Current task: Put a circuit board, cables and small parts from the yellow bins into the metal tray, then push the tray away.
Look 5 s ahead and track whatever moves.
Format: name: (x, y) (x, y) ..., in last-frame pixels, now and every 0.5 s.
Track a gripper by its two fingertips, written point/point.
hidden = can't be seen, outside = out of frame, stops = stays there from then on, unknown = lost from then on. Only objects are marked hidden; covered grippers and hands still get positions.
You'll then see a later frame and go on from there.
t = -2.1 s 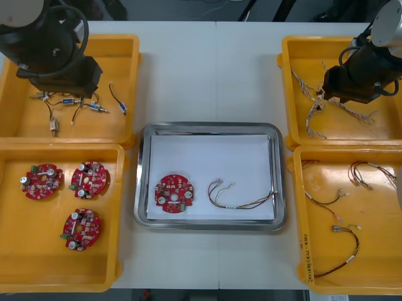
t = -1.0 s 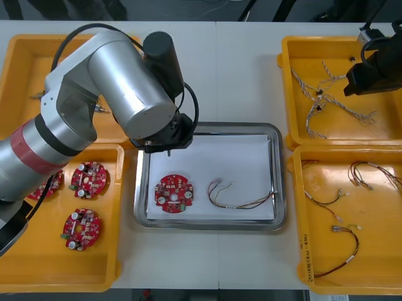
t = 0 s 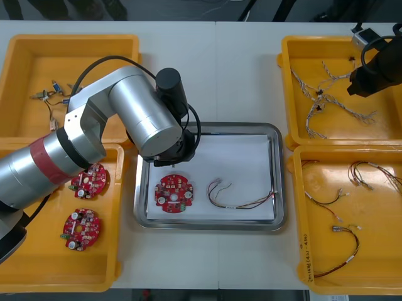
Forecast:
white twisted cable: (347, 110) (347, 110) (347, 110) (347, 110) (347, 110) (347, 110) (347, 110) (347, 110) (348, 109) (348, 107) (357, 101)
robot's left gripper: (179, 156)/(173, 156) (181, 160)/(169, 160) (181, 160)/(161, 160) (167, 149)/(146, 152) (138, 124)/(115, 128) (104, 101)/(81, 102) (63, 90)/(39, 92) (47, 98)/(24, 102) (42, 107)/(18, 112) (42, 110)/(20, 115) (54, 115)/(33, 118)
robot's right gripper: (349, 93)/(366, 85) (348, 106)/(364, 97) (348, 112)/(363, 104) (347, 106)/(361, 98) (345, 116)/(358, 107) (343, 114)/(356, 105) (337, 113)/(350, 104) (338, 113)/(350, 104) (340, 112)/(349, 105) (343, 107)/(344, 107) (356, 104)/(356, 104)

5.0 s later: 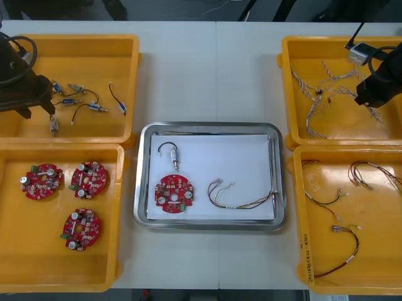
white twisted cable: (357, 101) (373, 89) (362, 75) (315, 81) (276, 106) (248, 131) (234, 146) (229, 156) (229, 159) stops
small solenoid with straight black wire: (53, 122) (53, 122) (53, 122) (53, 122) (53, 122) (54, 122) (54, 118) (49, 109) (45, 99) (57, 91) (83, 88)
robot's left gripper: (54, 115)/(33, 118) (60, 120)/(40, 123) (63, 125)/(44, 128) (67, 129)/(47, 130) (61, 128)/(56, 129) (63, 129)/(57, 129) (63, 126)/(58, 126) (57, 112)/(51, 113) (45, 102)/(39, 102) (68, 90)/(62, 89) (108, 88)/(102, 86)
robot's right gripper: (356, 104)/(356, 104) (382, 98)/(382, 98) (365, 73)/(365, 73) (321, 79)/(321, 79) (272, 111)/(272, 110) (245, 127)/(245, 127) (232, 145)/(232, 145) (226, 154)/(226, 154) (226, 157)/(226, 156) (229, 166)/(230, 147) (247, 158)/(248, 139)

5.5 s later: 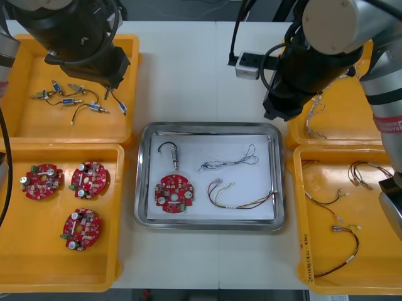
small solenoid with straight black wire: (109, 86) (130, 90) (153, 106) (172, 131) (185, 149) (188, 151) hidden hidden (189, 151) stops
robot's left gripper: (116, 87)/(109, 86) (129, 88)/(123, 87) (162, 102)/(155, 102) (179, 133)/(172, 133) (192, 153)/(186, 152) (195, 153)/(189, 152) (196, 153)/(186, 152) (201, 153)/(181, 151) (189, 148)/(168, 147) (153, 131)/(131, 134) (121, 111)/(98, 112)
robot's right gripper: (267, 118)/(274, 99) (302, 92)/(314, 75) (339, 83)/(359, 74) (366, 102)/(391, 99) (389, 141)/outside (392, 157)/outside (394, 157)/outside (394, 157)/outside (393, 157)/outside (379, 160)/outside (341, 154)/(362, 147)

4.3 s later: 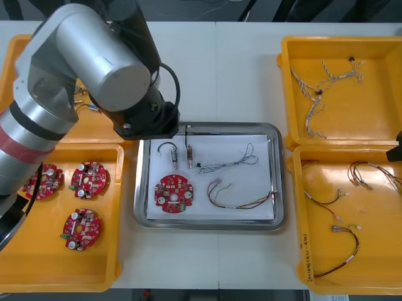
robot's left gripper: (172, 137)/(150, 138) (134, 119)/(111, 120) (100, 107)/(77, 109) (64, 118)/(40, 122) (42, 133)/(17, 137) (35, 145)/(10, 149) (33, 150)/(8, 155) stops
robot's right gripper: (388, 158)/outside (364, 156)/(386, 152) (305, 153)/(324, 141) (252, 182)/(267, 164) (219, 201)/(227, 180) (209, 223)/(212, 201) (210, 234)/(212, 212) (211, 240)/(212, 217) (206, 237)/(207, 215) (209, 237)/(209, 215) (213, 234)/(214, 213)

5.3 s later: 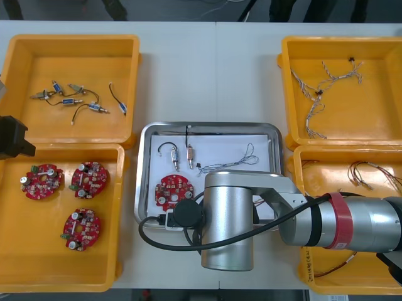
small solenoid with curved black wire: (171, 154) (171, 154) (173, 151) (174, 148) (169, 142) (166, 132) (167, 116) (168, 99) (170, 85) (173, 71) (175, 60)
white twisted cable: (231, 161) (231, 161) (231, 159) (232, 157) (227, 148) (223, 136) (222, 119) (222, 103) (223, 89) (225, 77) (226, 66)
small solenoid with straight black wire: (189, 151) (189, 151) (190, 148) (191, 145) (187, 139) (183, 128) (183, 111) (184, 95) (186, 81) (189, 68) (191, 57)
metal tray with white liner: (210, 176) (210, 176) (210, 173) (211, 169) (208, 162) (205, 150) (205, 132) (204, 115) (205, 100) (206, 86) (207, 74)
round red circuit board: (174, 194) (174, 194) (175, 190) (175, 187) (172, 181) (169, 169) (170, 151) (170, 132) (172, 116) (174, 101) (175, 89)
multicolored wire harness: (240, 197) (240, 197) (241, 193) (241, 190) (238, 182) (234, 169) (233, 151) (232, 133) (232, 119) (233, 105) (233, 94)
robot's right gripper: (214, 234)/(214, 213) (211, 234)/(213, 213) (212, 227)/(213, 219) (212, 223)/(213, 216) (210, 214)/(210, 208) (207, 200)/(207, 194) (207, 177)/(207, 172) (205, 157)/(205, 152) (206, 141)/(206, 136) (207, 126)/(207, 121) (206, 112)/(206, 108)

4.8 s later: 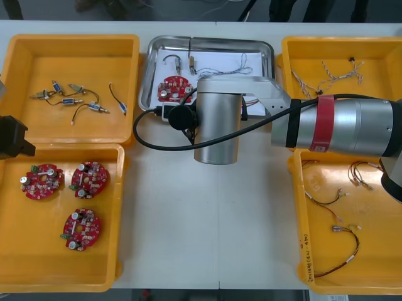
small solenoid with curved black wire: (175, 63) (175, 57) (175, 52) (175, 52) (175, 51) hidden hidden (175, 51) stops
white twisted cable: (226, 69) (226, 63) (225, 57) (225, 57) (225, 56) hidden hidden (225, 56) stops
small solenoid with straight black wire: (191, 60) (191, 54) (191, 48) (191, 48) (191, 48) (191, 48) hidden (191, 48) stops
metal tray with white liner: (207, 77) (207, 71) (207, 66) stops
round red circuit board: (175, 92) (175, 85) (175, 80) stops
multicolored wire harness: (233, 97) (233, 91) (232, 86) (232, 86) (232, 85) (232, 85) hidden (232, 85) stops
robot's right gripper: (206, 116)/(207, 112) (205, 108)/(205, 104) (204, 104)/(205, 100) (203, 111)/(205, 92) (204, 117)/(207, 98) (195, 125)/(200, 104) (216, 142)/(229, 121) (236, 122)/(259, 115) (308, 117)/(330, 120) (356, 133)/(380, 134) (381, 144)/outside

